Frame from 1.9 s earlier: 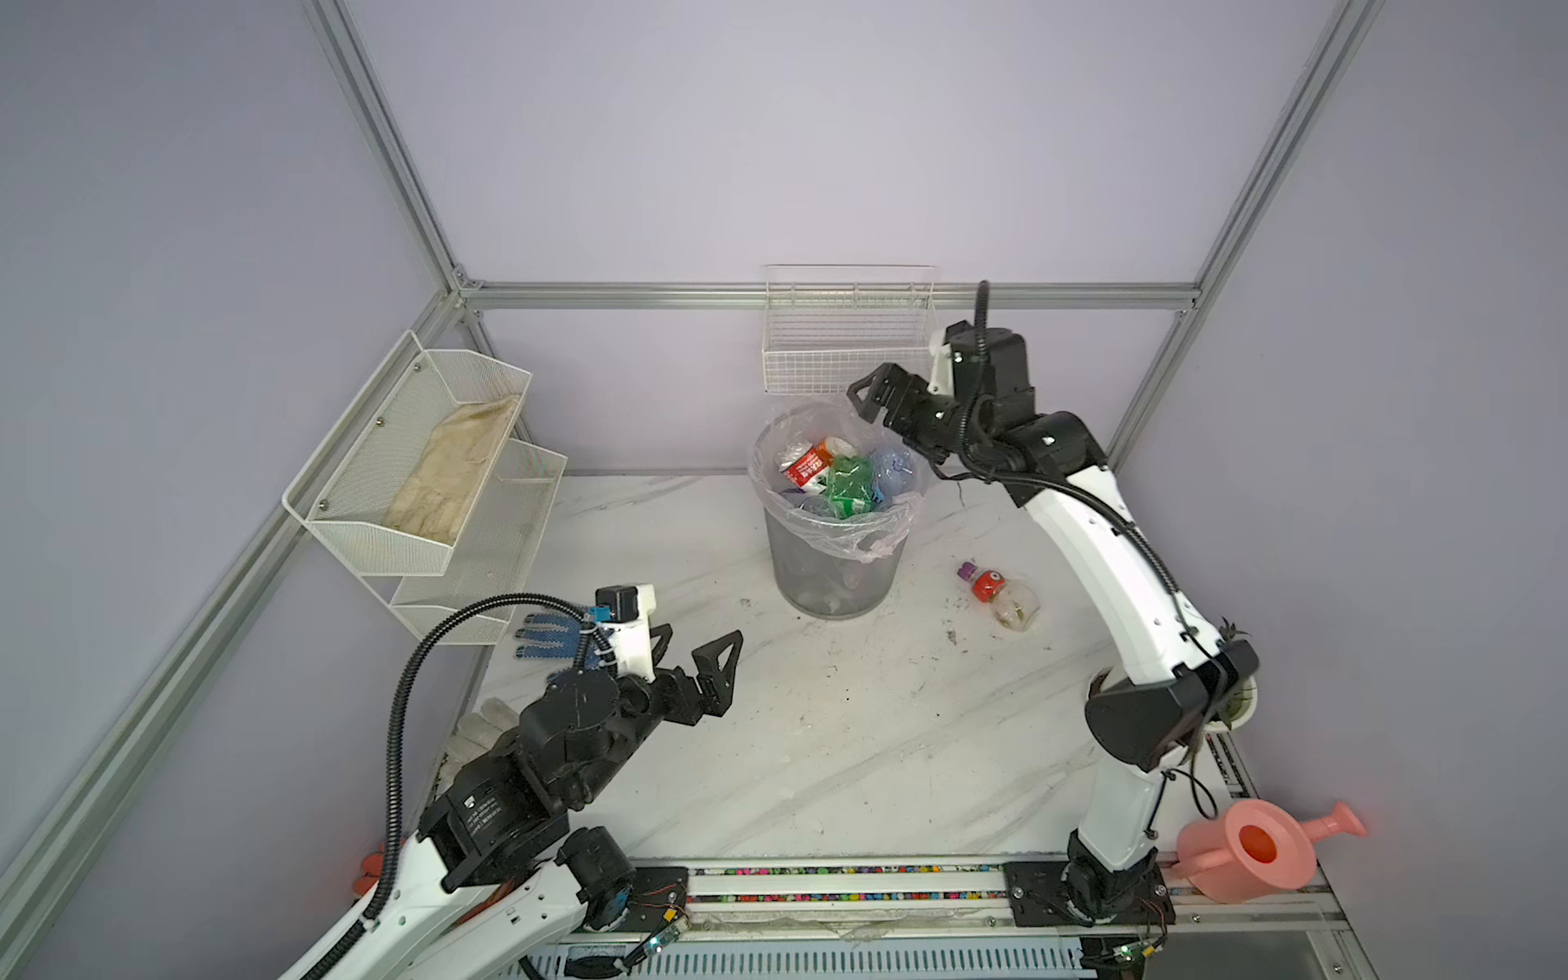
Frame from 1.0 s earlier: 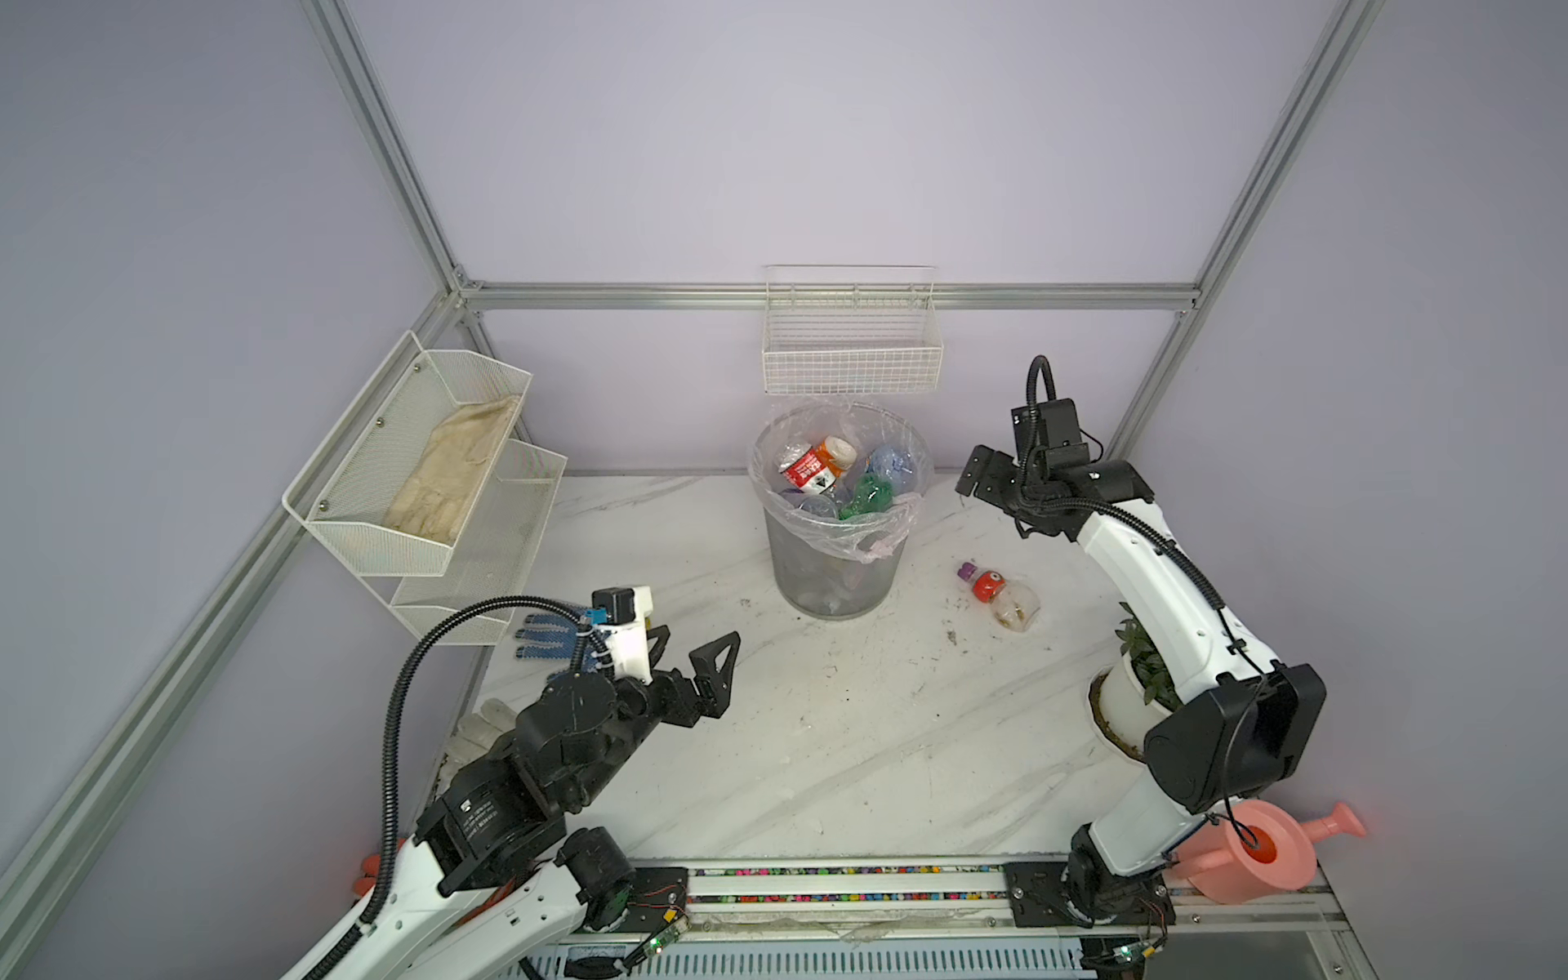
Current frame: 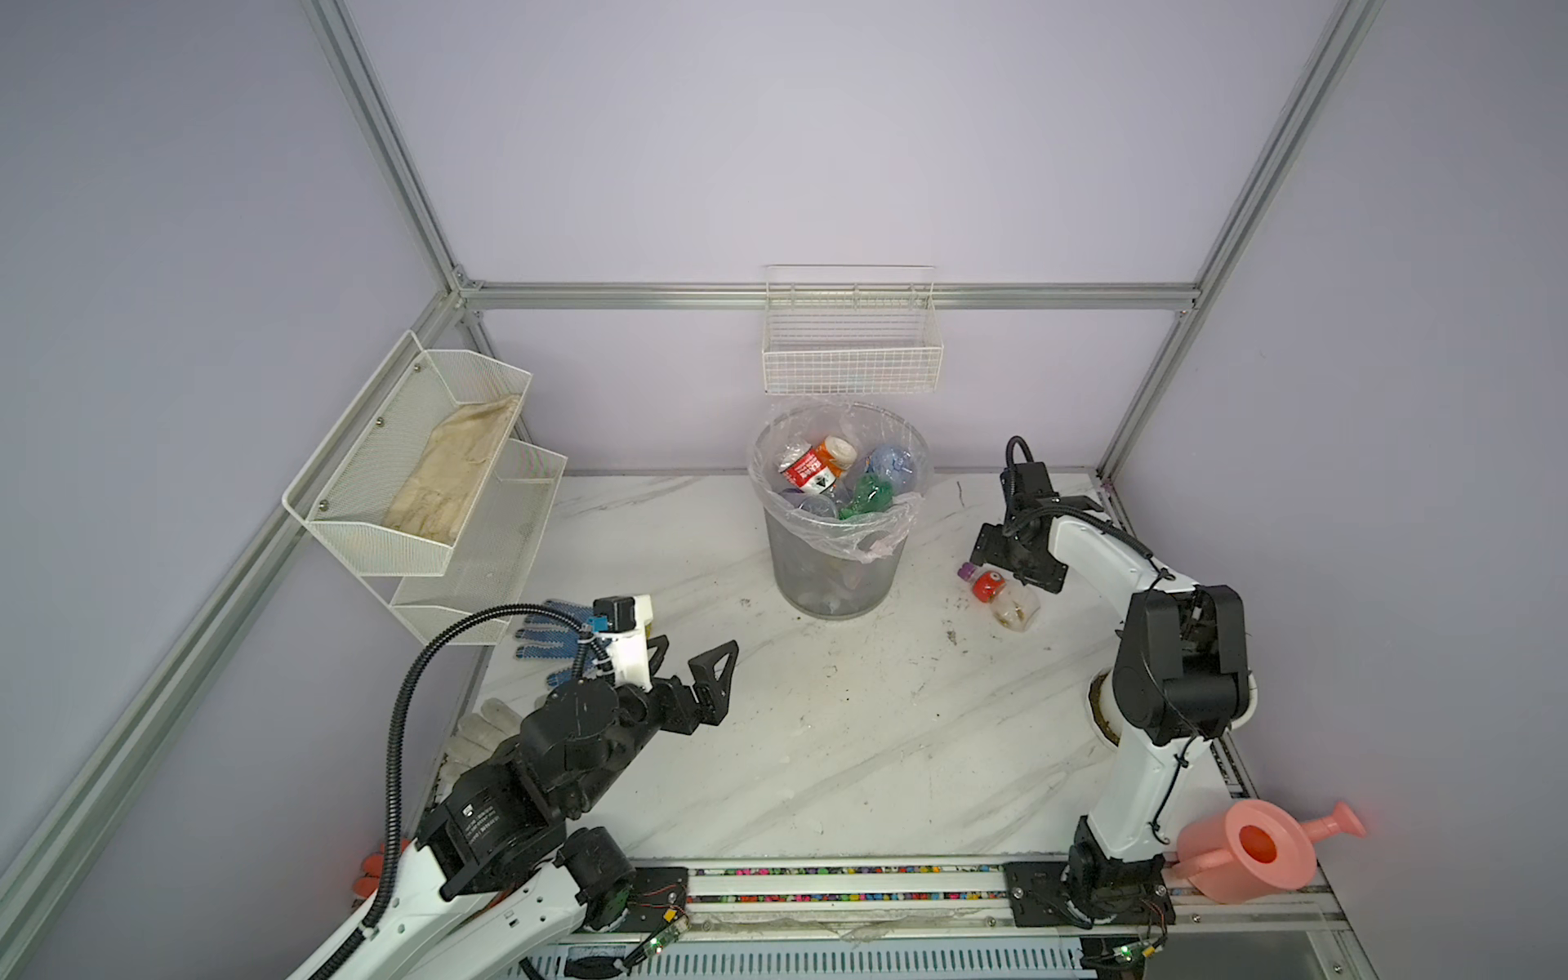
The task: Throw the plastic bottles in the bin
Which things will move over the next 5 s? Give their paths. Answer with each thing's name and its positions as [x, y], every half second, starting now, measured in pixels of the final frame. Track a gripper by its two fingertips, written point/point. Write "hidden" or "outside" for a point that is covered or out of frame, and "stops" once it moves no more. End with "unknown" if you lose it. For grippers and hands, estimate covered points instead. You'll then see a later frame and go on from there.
clear bottle with red label and purple cap: [1000, 595] [998, 601] [996, 604] [993, 596] [990, 588] [984, 525] [996, 464] [981, 429] [941, 409] [902, 389] [866, 406]
robot's left gripper: [672, 639]/[737, 646] [672, 641]/[737, 648] [673, 642]/[738, 648] [675, 645]/[740, 650] [678, 648]/[742, 652] [682, 651]/[746, 656] [688, 666]/[751, 669] [697, 679]/[759, 684] [709, 686]/[772, 696] [722, 689]/[786, 706] [735, 683]/[797, 710]
robot's right gripper: [984, 558]/[1039, 578] [974, 582]/[1028, 602] [971, 601]/[1021, 623] [974, 608]/[1009, 626] [973, 585]/[1009, 603] [961, 519]/[998, 536] [983, 464]/[1022, 485] [965, 414]/[1005, 434] [894, 421]/[940, 435] [875, 407]/[925, 419] [834, 406]/[885, 412]

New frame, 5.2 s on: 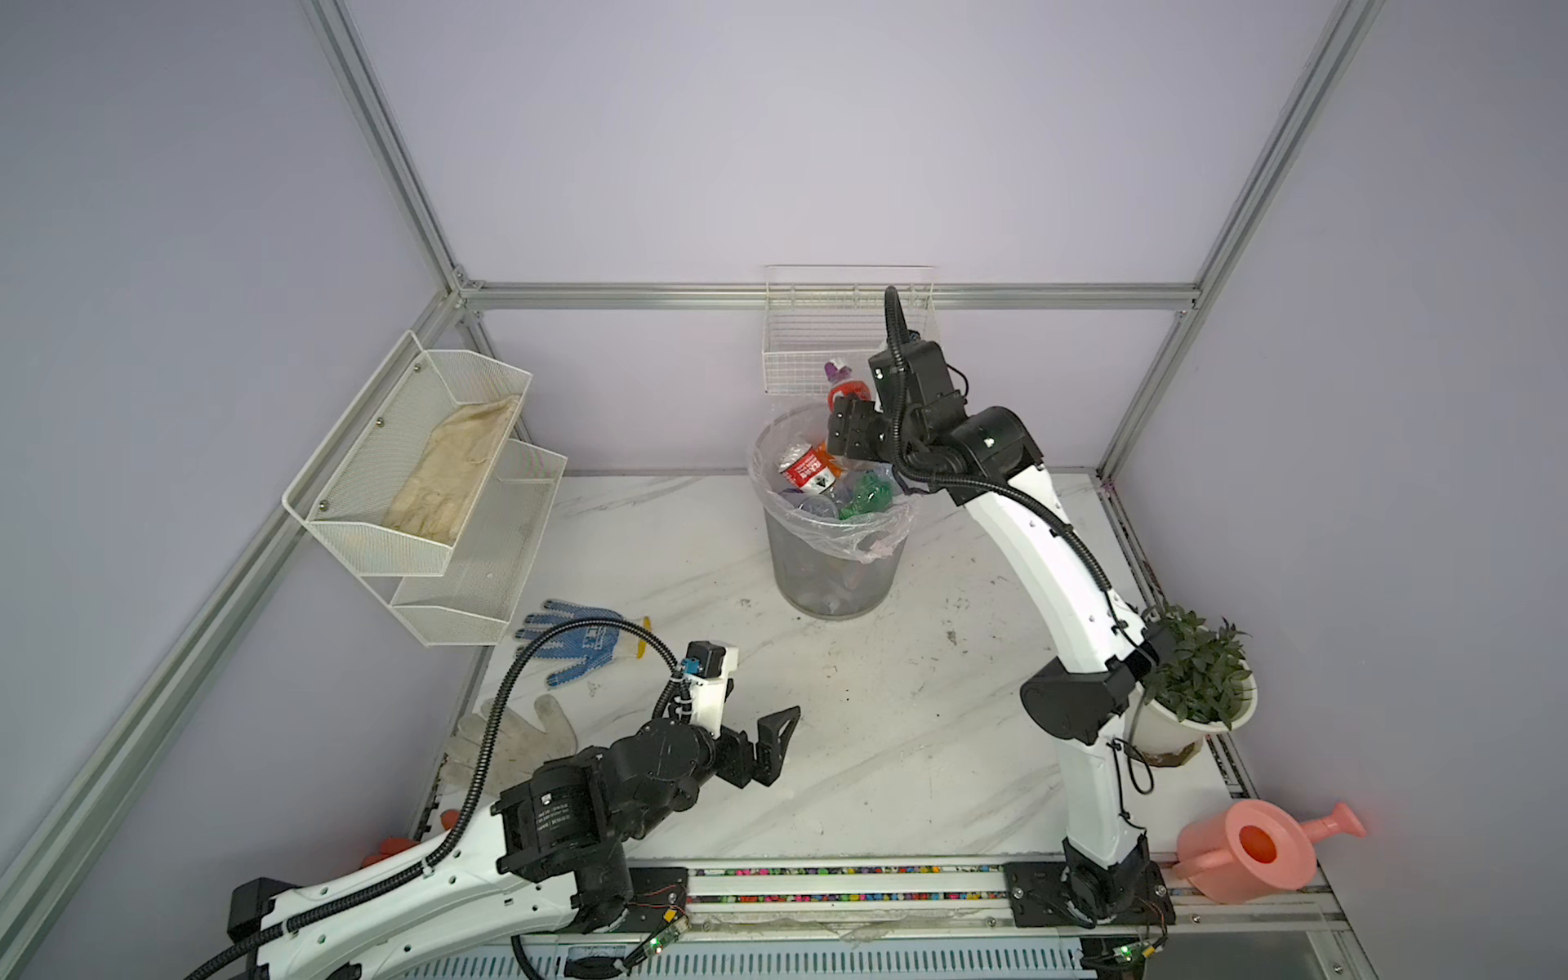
clear bottle with red label and purple cap: [853, 416] [843, 445] [835, 468] stops
robot's left gripper: [737, 684]/[799, 711] [737, 684]/[800, 712] [728, 676]/[794, 704] [691, 656]/[764, 673] [679, 639]/[756, 655] [650, 634]/[727, 640] [632, 622]/[706, 624] [618, 630]/[687, 630] [609, 651]/[675, 652] [606, 658]/[671, 658] [602, 646]/[667, 643]
robot's right gripper: [826, 421]/[884, 429] [842, 419]/[913, 428] [838, 453]/[906, 454] [882, 478]/[949, 474] [925, 505]/[994, 496] [959, 554]/[1030, 547] [967, 598]/[1039, 592] [969, 624]/[1038, 621] [984, 620]/[1053, 624] [1005, 614]/[1073, 628] [1023, 596]/[1089, 619]

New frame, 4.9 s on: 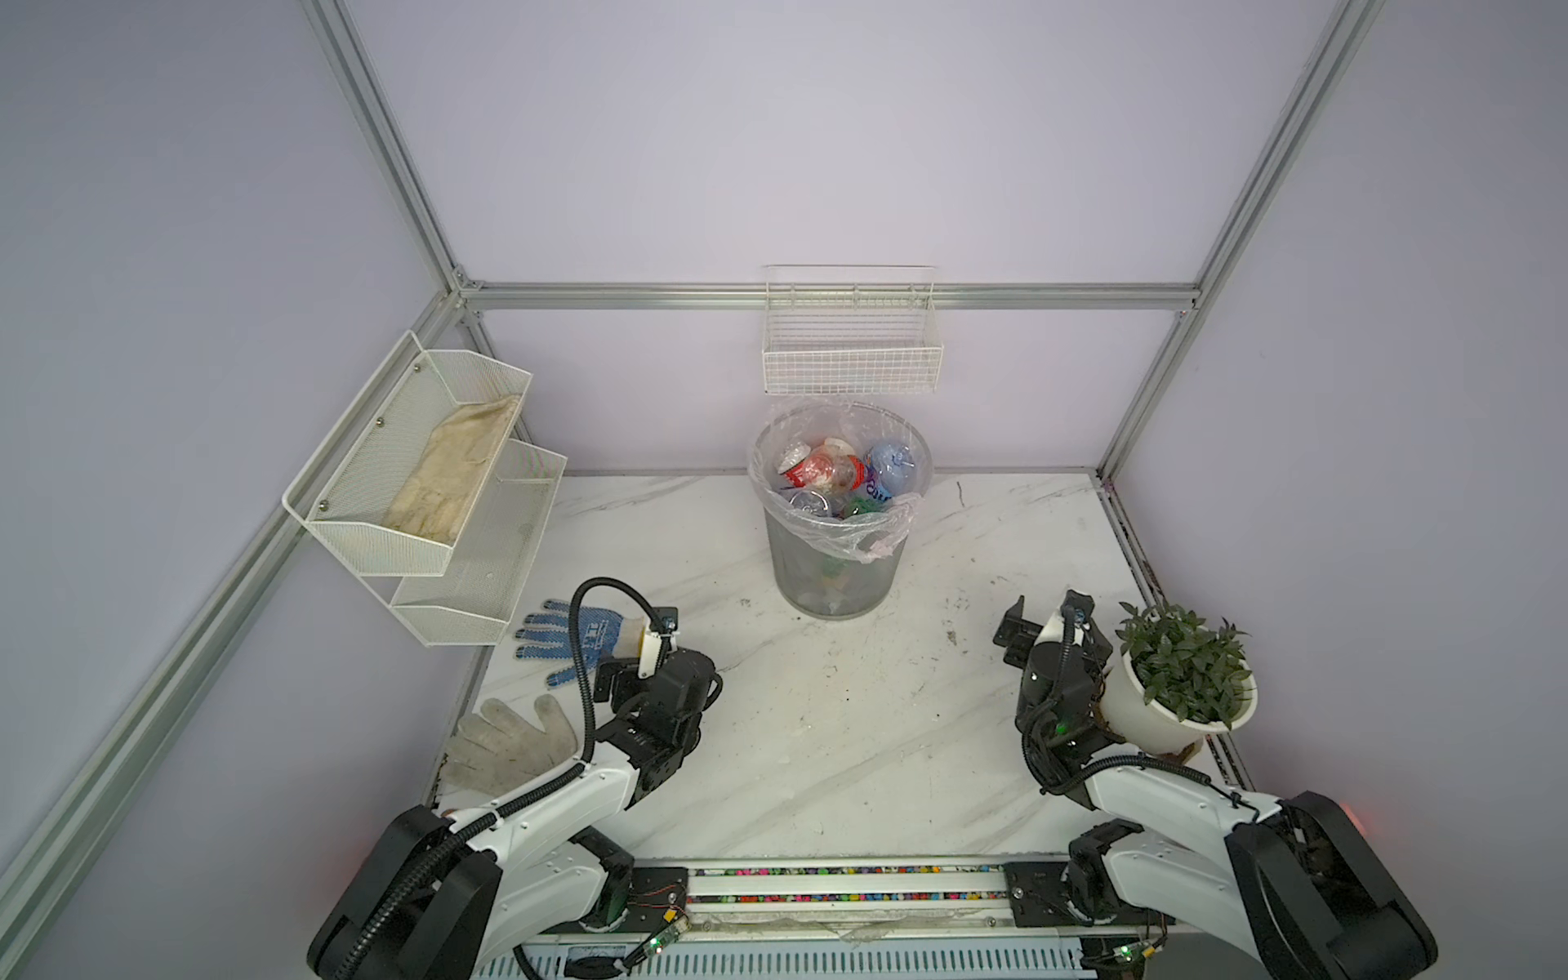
robot's left gripper: [603, 650]/[669, 647] [598, 632]/[663, 626] [597, 619]/[662, 611] [594, 615]/[659, 605] stops
robot's right gripper: [1022, 599]/[1087, 620] [1022, 584]/[1085, 608] [1021, 572]/[1083, 596] [1026, 568]/[1087, 594] [1026, 588]/[1087, 611] [991, 603]/[1052, 609] [985, 603]/[1045, 606] [1001, 563]/[1062, 574] stops

